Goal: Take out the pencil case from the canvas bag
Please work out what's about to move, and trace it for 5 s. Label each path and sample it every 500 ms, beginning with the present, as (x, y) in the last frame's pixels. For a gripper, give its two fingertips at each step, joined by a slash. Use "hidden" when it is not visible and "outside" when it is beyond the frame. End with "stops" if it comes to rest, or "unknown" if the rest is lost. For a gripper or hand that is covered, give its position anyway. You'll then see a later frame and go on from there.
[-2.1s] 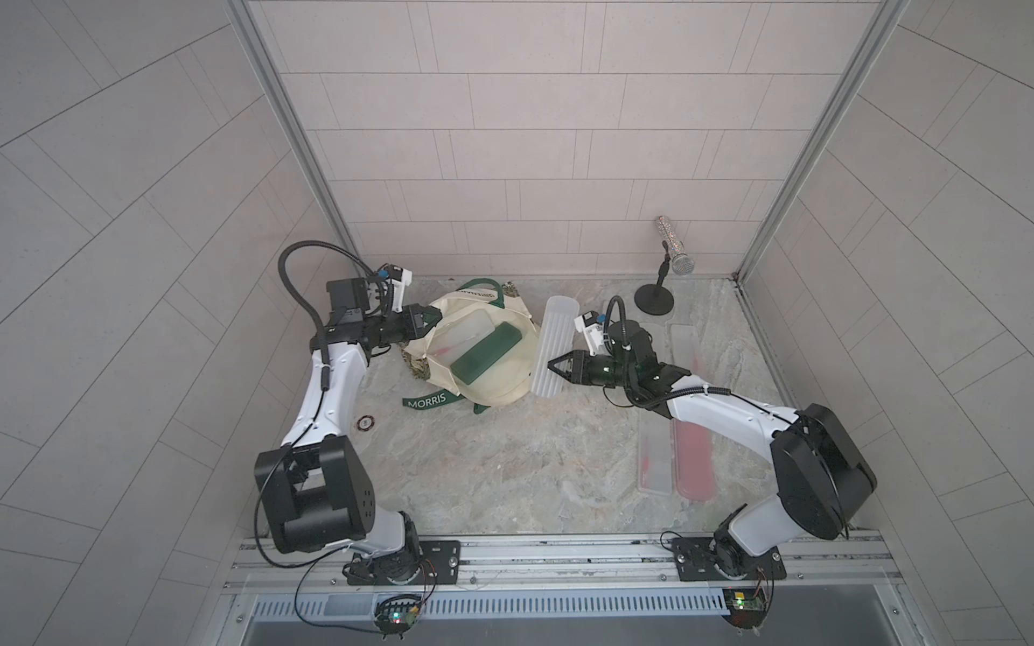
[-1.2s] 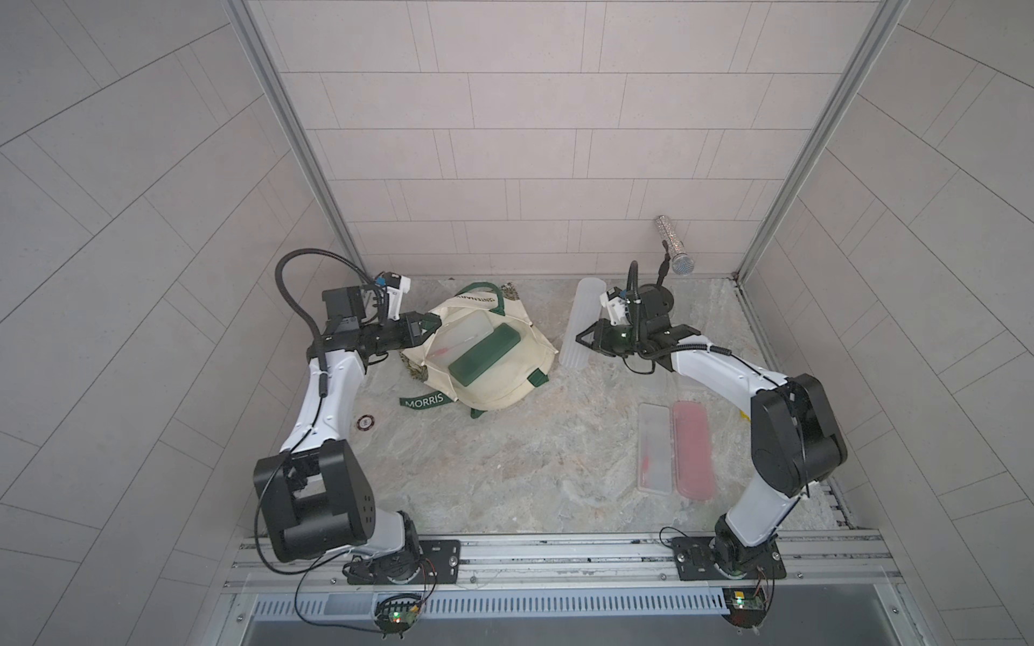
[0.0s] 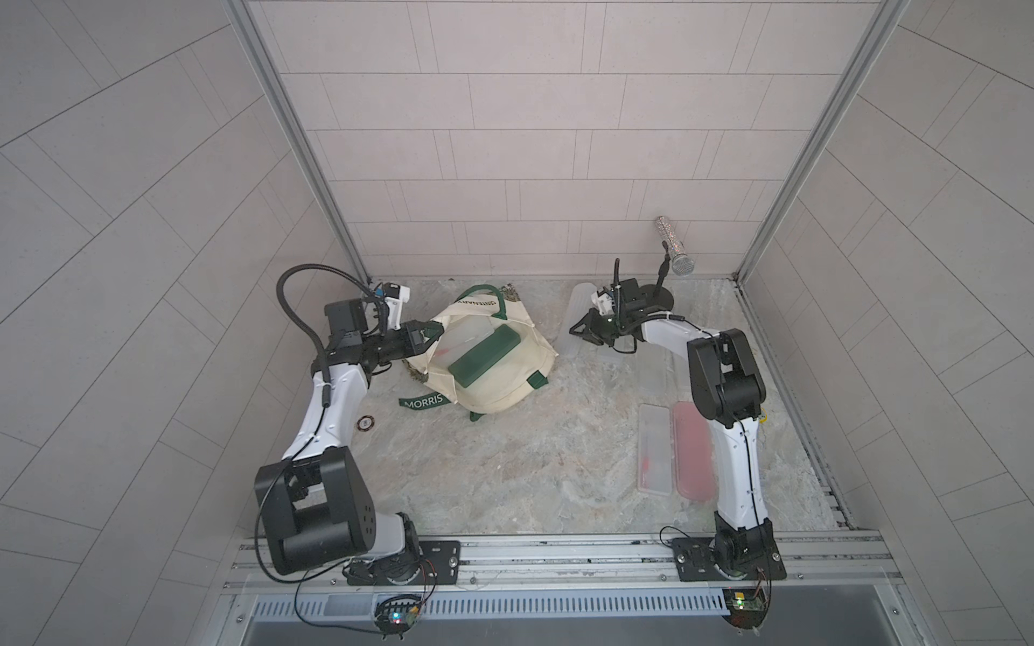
left gripper: (444, 328)/(443, 333) (444, 329)/(443, 334) (444, 329)/(443, 334) (443, 328)/(442, 333) (442, 326)/(440, 331) (442, 327)/(440, 331) (447, 331)/(446, 336) (456, 336)/(455, 341) (461, 344)/(460, 349) stops
right gripper: (569, 329)/(572, 334) (570, 328)/(575, 333) (573, 325)/(579, 331) (553, 338)/(564, 350) (528, 353)/(546, 373) (504, 370)/(525, 394) (484, 387)/(503, 413) (473, 393)/(487, 419) (468, 384)/(481, 407) (475, 368)/(489, 392) (478, 359)/(493, 381)

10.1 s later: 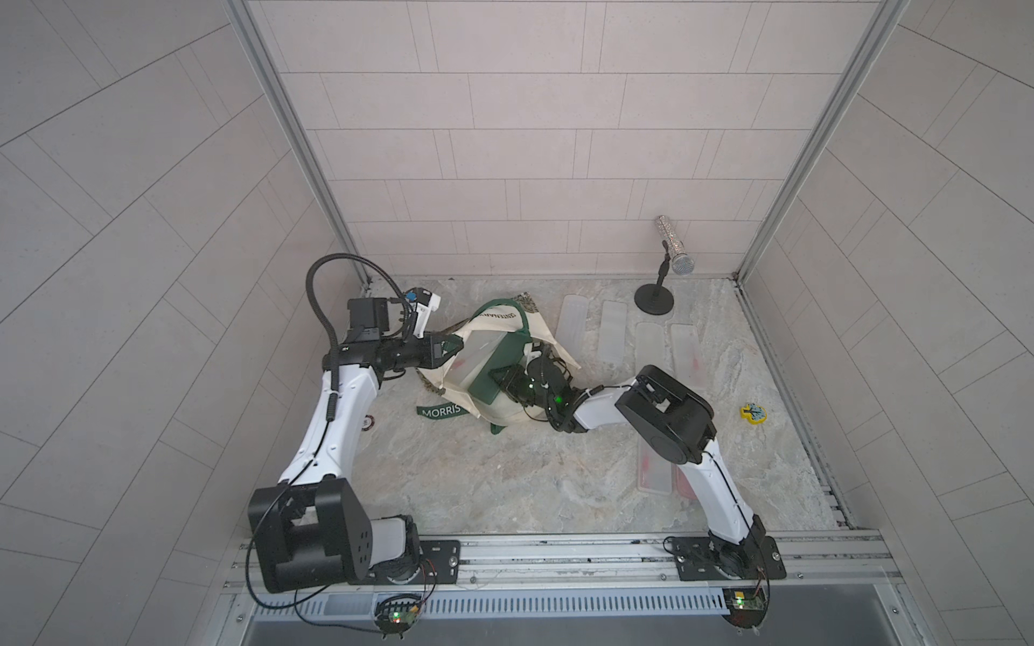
dark green pencil case: (499, 367) (503, 371) (512, 377) (527, 388) (553, 395) (594, 403) (605, 414) (598, 426) (592, 423) stops
left gripper: (464, 341)/(462, 346) (460, 337)/(458, 342) (458, 335)/(456, 339) (455, 334)/(453, 339) (453, 334)/(451, 339) (450, 334)/(448, 339) (446, 331)/(445, 336) (441, 331)/(440, 336) stops
right gripper: (488, 373)/(496, 384) (495, 381)/(500, 388) (505, 389)/(510, 396) (519, 401)/(524, 406) (546, 408)/(551, 413) (585, 416)/(590, 421) (596, 424)/(601, 429) (589, 434)/(593, 439) (582, 431)/(587, 438) (582, 424)/(588, 433) (586, 413)/(591, 431)

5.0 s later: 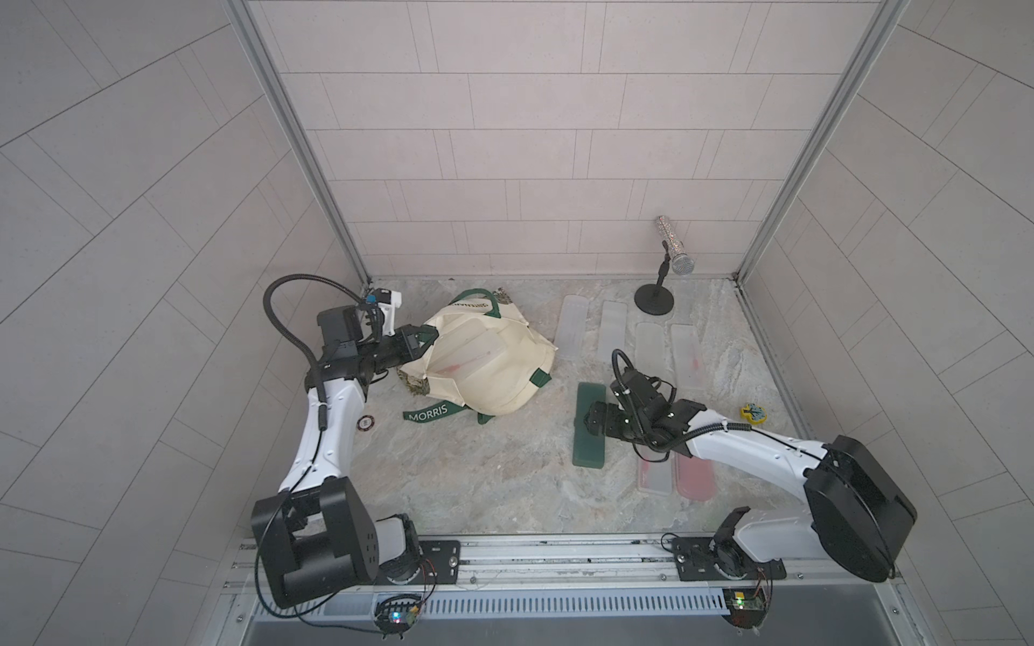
cream canvas bag with green handles: (478, 354) (476, 352) (475, 352) (475, 352) (475, 352) (475, 353) (477, 355) (479, 358) (482, 362) (485, 368) (488, 373)
dark green pencil case: (590, 425) (590, 425) (590, 425) (609, 429) stops
translucent pencil case with pink contents: (469, 346) (467, 346) (465, 346) (465, 346) (465, 346) (466, 346) (467, 348) (469, 350) (473, 354) (476, 360) (480, 365)
right gripper: (586, 412)/(591, 431) (574, 412)/(576, 436) (569, 413)/(571, 438) (588, 416)/(590, 440) (590, 410)/(590, 435) (576, 400)/(578, 428) (532, 398)/(544, 427) (486, 397)/(499, 427) (466, 392)/(476, 420) (458, 387)/(467, 411) (462, 369)/(468, 390)

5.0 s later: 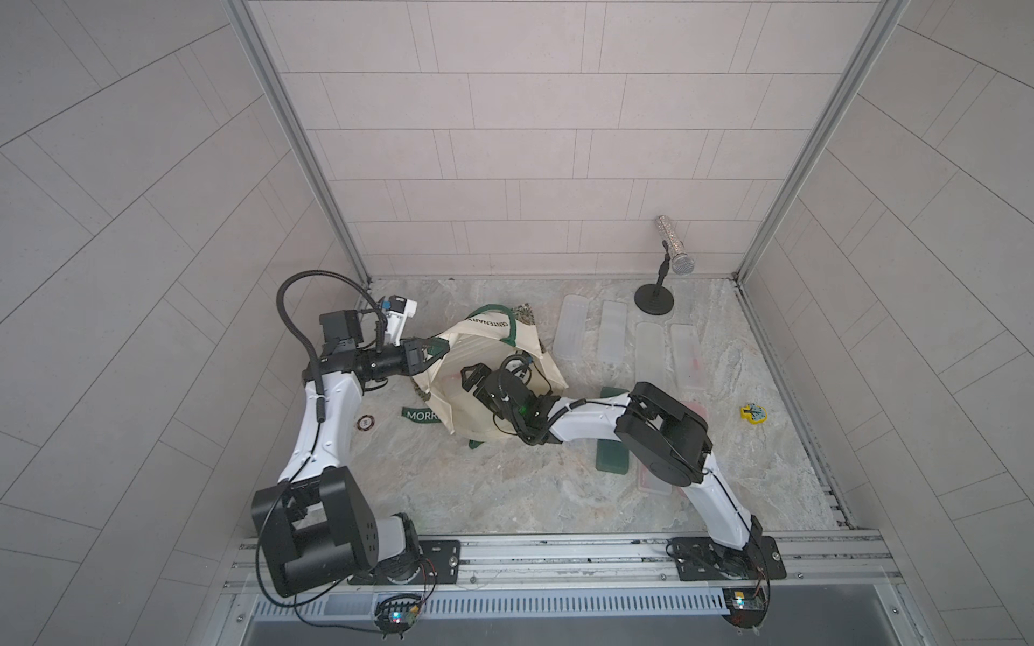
translucent pencil case with pink contents: (480, 365) (483, 370) (481, 370) (483, 369) (487, 368) (489, 370) (492, 371) (496, 371) (501, 371) (510, 371) (539, 370)
right gripper: (462, 370)/(469, 391) (459, 362)/(467, 380) (462, 357)/(479, 393) (466, 355)/(486, 396) (469, 357)/(488, 387) (472, 364)/(487, 386) (476, 372)/(488, 392) (479, 375)/(495, 397) (482, 379)/(502, 403) (490, 381)/(513, 407) (518, 378)/(540, 406)

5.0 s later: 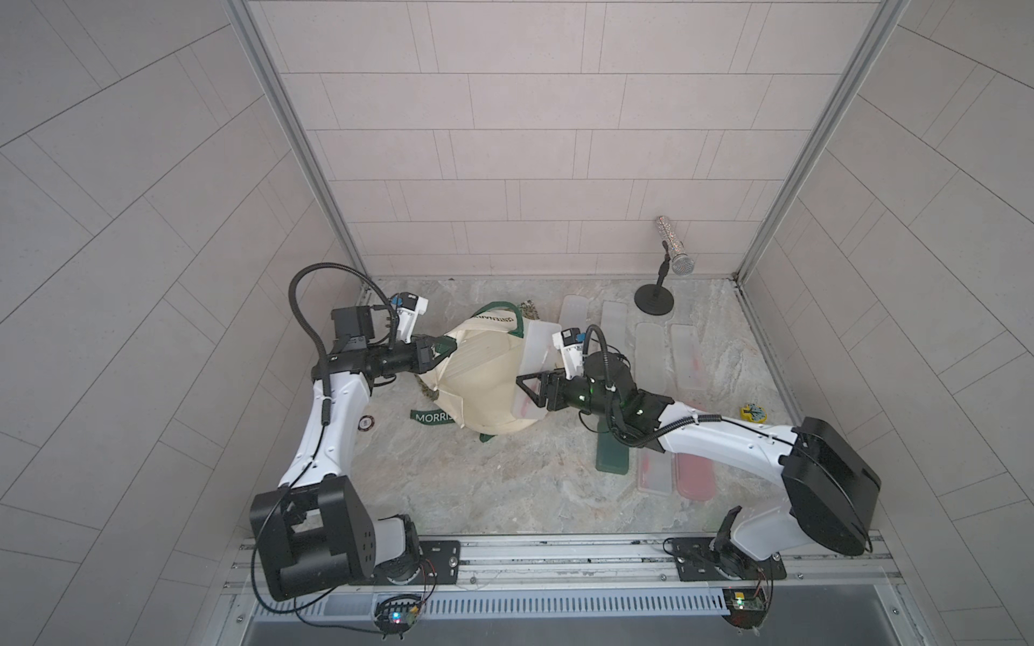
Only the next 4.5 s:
cream canvas bag with green handles: (489, 368) (489, 368) (486, 360) (479, 354) stops
translucent pencil case with pink contents: (536, 370) (574, 378) (595, 388) (583, 405) (573, 414) stops
left gripper: (457, 341)/(456, 346) (456, 341)/(454, 346) (448, 338)/(446, 342) (440, 334)/(438, 339) stops
right gripper: (515, 378)/(538, 405) (554, 383)/(572, 409) (577, 391)/(591, 413) (565, 409)/(580, 425) (557, 418)/(570, 431) (554, 418)/(567, 429) (550, 414)/(561, 426) (535, 405)/(546, 421) (501, 394)/(517, 413) (468, 382)/(488, 406)

